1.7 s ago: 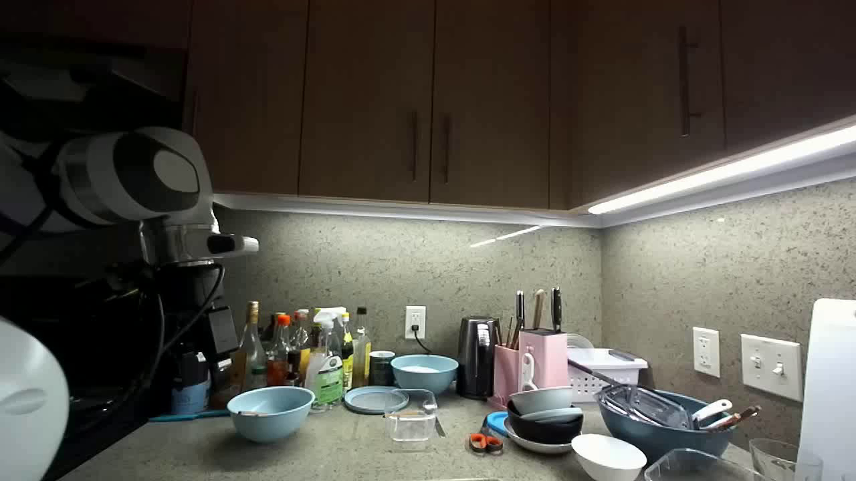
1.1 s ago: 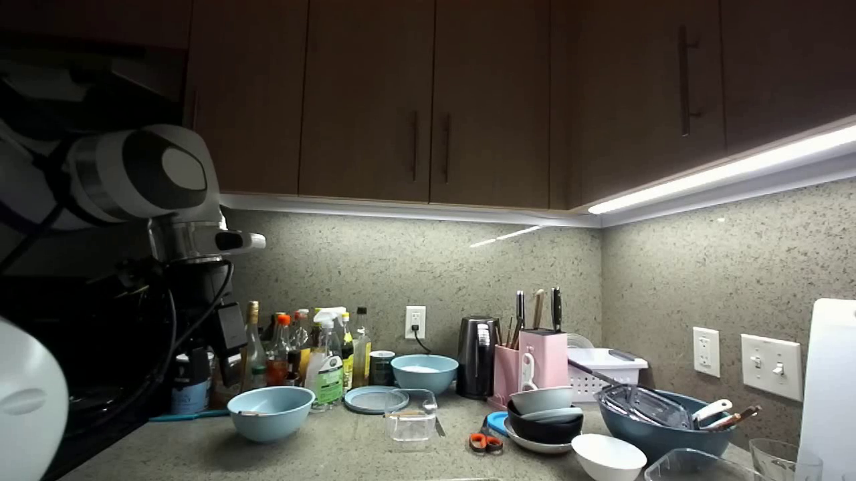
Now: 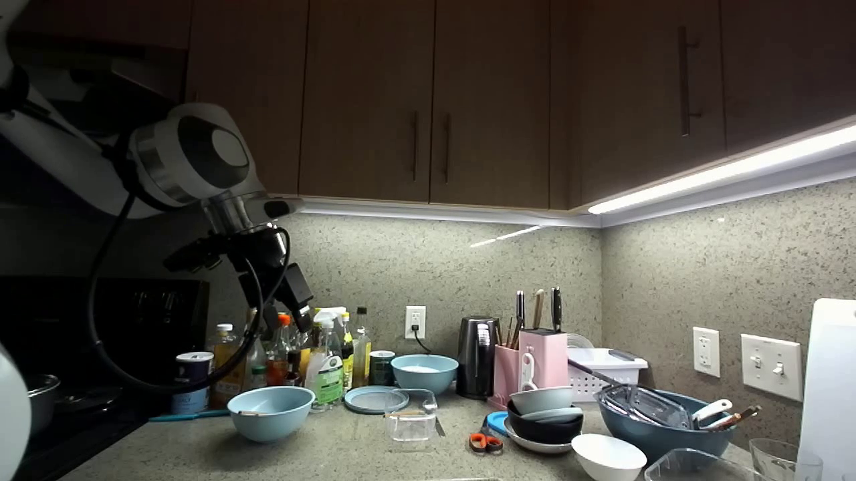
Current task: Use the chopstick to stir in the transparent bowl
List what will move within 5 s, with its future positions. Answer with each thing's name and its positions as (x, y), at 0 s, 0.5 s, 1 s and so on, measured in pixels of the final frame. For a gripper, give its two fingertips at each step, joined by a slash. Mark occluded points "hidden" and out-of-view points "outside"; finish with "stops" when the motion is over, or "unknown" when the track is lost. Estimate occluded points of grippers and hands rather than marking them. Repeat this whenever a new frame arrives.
gripper: (306, 330)/(278, 329) (348, 348)/(317, 348) (379, 359)/(345, 362) (382, 363)/(348, 365) (404, 388)/(371, 389) (419, 398)/(386, 403) (422, 399)/(388, 406) (414, 418)/(377, 425) (417, 426)/(392, 432) (412, 428)/(405, 429) (413, 422)/(402, 425)

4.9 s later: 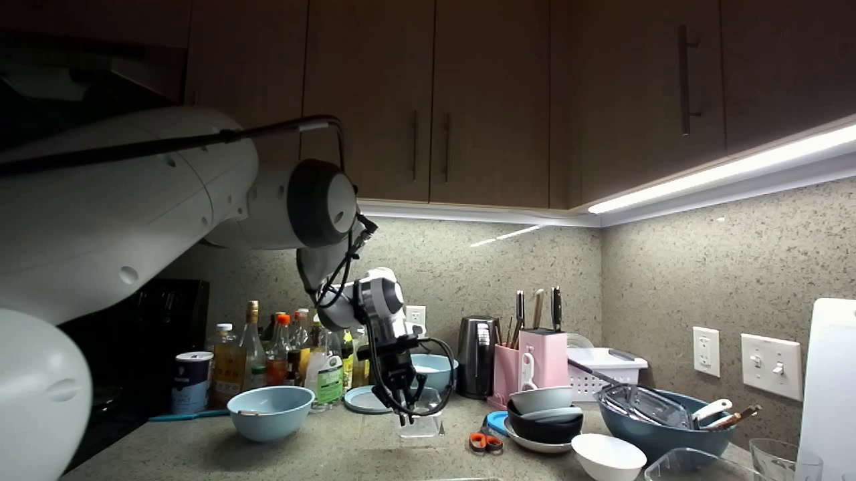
wooden chopstick: (413, 413) (411, 415) (410, 417) (409, 417) (409, 417) (409, 417) (409, 417) (409, 417) (408, 417) (402, 410) (392, 399)
gripper: (412, 424)/(405, 426) (420, 415)/(395, 422) (421, 410)/(385, 421) (408, 411)/(371, 415) (411, 403)/(375, 403) (411, 408)/(375, 404) (406, 418)/(374, 415) (395, 423)/(381, 422) (389, 423)/(386, 422) (378, 413)/(375, 412) (369, 398)/(366, 398)

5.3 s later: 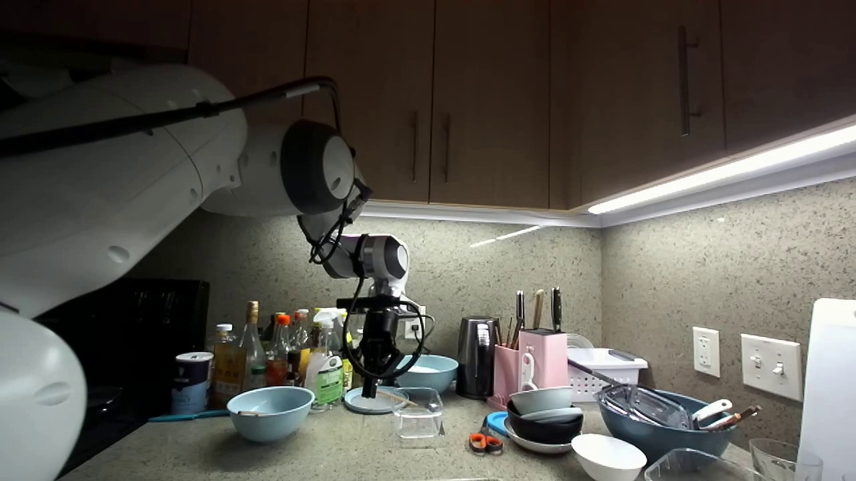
wooden chopstick: (389, 395) (385, 392) (380, 398) (389, 396) (399, 395) (407, 393) (392, 396) stops
gripper: (371, 398)/(367, 398) (366, 390)/(363, 390) (360, 388)/(357, 388) (388, 390)/(385, 390) (400, 389)/(397, 390) (388, 391)/(385, 392) (375, 392)/(372, 393) (376, 386)/(373, 387) (371, 383)/(367, 384) (369, 383)/(366, 383) (378, 383)/(375, 382)

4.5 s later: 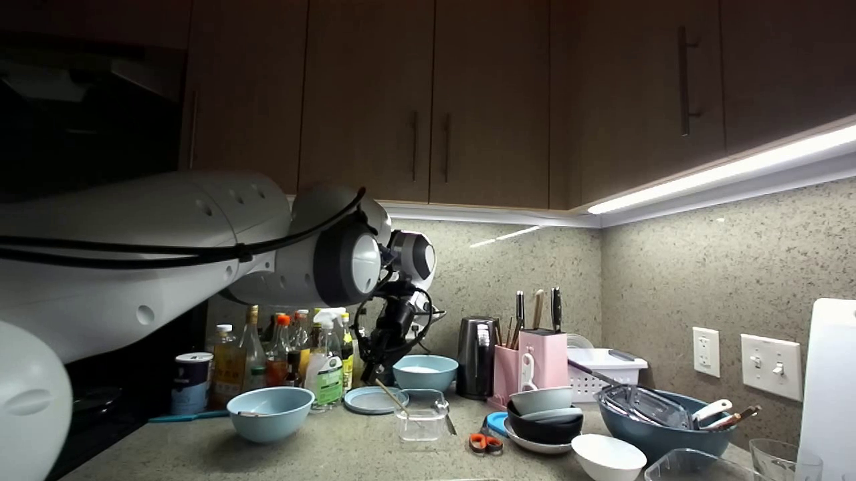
wooden chopstick: (389, 393) (389, 391) (389, 390) (390, 389) (408, 390) (425, 391) (400, 398) (378, 401) (373, 398) (384, 398) (403, 397)
transparent bowl: (421, 416) (420, 415) (420, 415) (419, 414) (418, 413) (417, 412) (409, 415) (402, 417) stops
gripper: (369, 383)/(366, 383) (378, 383)/(376, 382) (371, 384)/(368, 384) (384, 382)/(380, 382) (406, 383)/(403, 384) (420, 382)/(417, 384) (393, 391)/(389, 392) (366, 386)/(363, 386) (361, 389)/(357, 389) (372, 391)/(369, 392) (393, 393)/(389, 395)

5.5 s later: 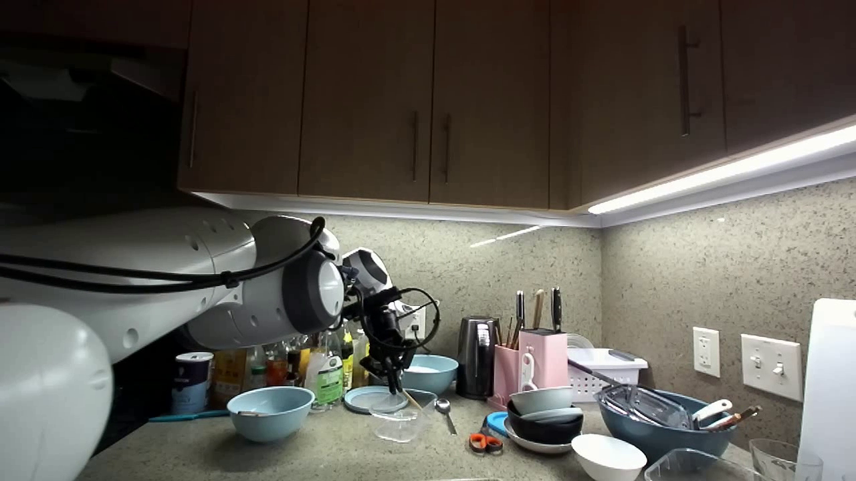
wooden chopstick: (408, 397) (378, 396) (365, 386) (387, 388) (400, 392) (392, 397) (385, 395) (379, 394) (384, 396) (389, 398) (379, 394)
gripper: (399, 391)/(396, 392) (360, 385)/(356, 386) (347, 379)/(344, 380) (368, 386)/(365, 387) (385, 388)/(382, 388) (368, 391)/(365, 391) (345, 390)/(342, 390) (357, 391)/(354, 391) (379, 391)/(376, 391) (370, 395)/(367, 395) (345, 389)/(342, 389)

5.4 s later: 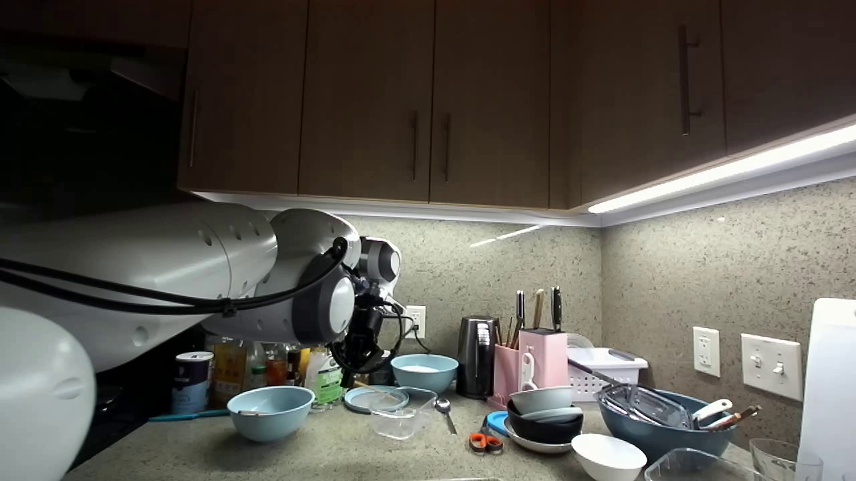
wooden chopstick: (370, 391) (383, 391) (403, 397) (384, 397) (371, 396) (377, 393) (385, 391) (394, 389) (397, 396) (375, 394) (364, 395)
gripper: (348, 389)/(345, 389) (360, 391)/(358, 391) (381, 397)/(378, 397) (365, 394)/(362, 394) (347, 390)/(344, 390) (340, 388)/(337, 388) (351, 388)/(349, 387) (367, 391)/(365, 390) (374, 396)/(372, 395) (352, 391)/(350, 391) (329, 389)/(326, 388)

